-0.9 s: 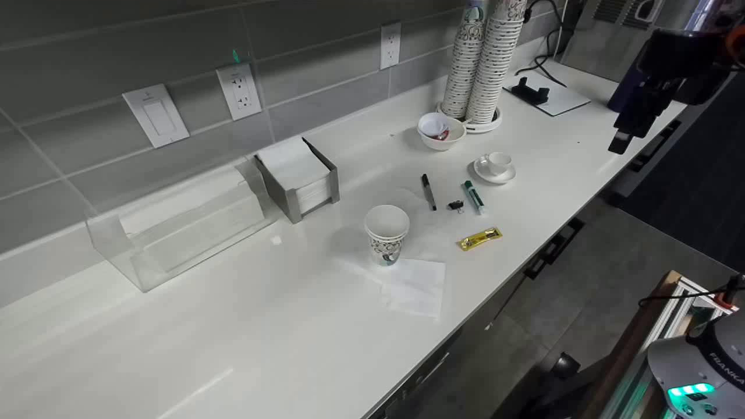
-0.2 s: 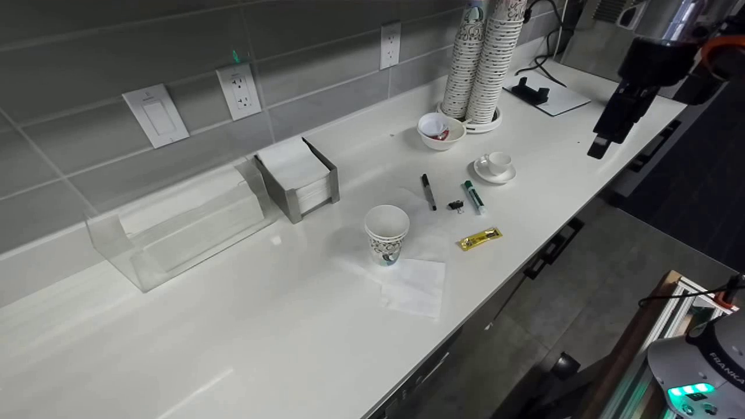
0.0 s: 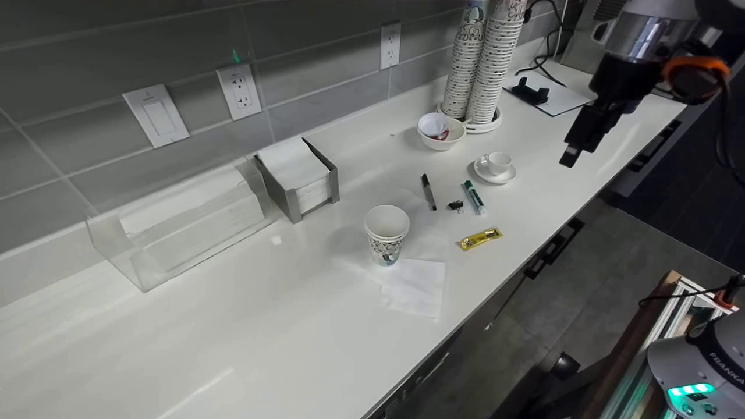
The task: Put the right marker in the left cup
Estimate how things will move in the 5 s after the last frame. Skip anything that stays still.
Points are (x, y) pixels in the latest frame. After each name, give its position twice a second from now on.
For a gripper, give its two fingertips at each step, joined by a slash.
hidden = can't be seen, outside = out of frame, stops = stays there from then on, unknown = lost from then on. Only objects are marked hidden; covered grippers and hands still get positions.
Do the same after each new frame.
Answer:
green and white marker: (474, 197) (474, 197) (474, 197) (474, 197) (474, 197) (474, 197) (474, 197) (475, 193) (480, 181) (486, 159) (476, 146)
gripper: (586, 150)/(566, 164) (543, 189)/(524, 205) (525, 187)/(510, 205) (499, 177)/(478, 190) (497, 178)/(474, 189) (488, 175)/(463, 180) (478, 180)/(455, 183) (468, 184)/(461, 185) (461, 175)/(455, 176) (468, 140)/(464, 141) (458, 119)/(455, 120)

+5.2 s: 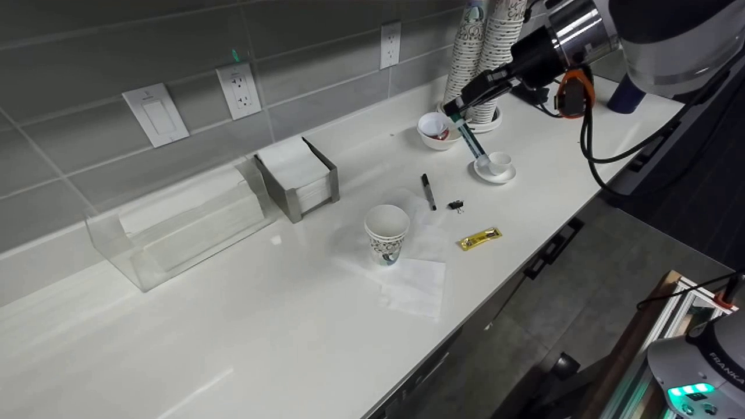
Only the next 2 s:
green and white marker: (471, 141) (419, 129) (402, 151) (391, 187) (381, 223)
gripper: (450, 112)/(446, 112) (398, 92)/(395, 91) (383, 114)/(381, 116) (366, 175)/(365, 179) (357, 185)/(355, 191)

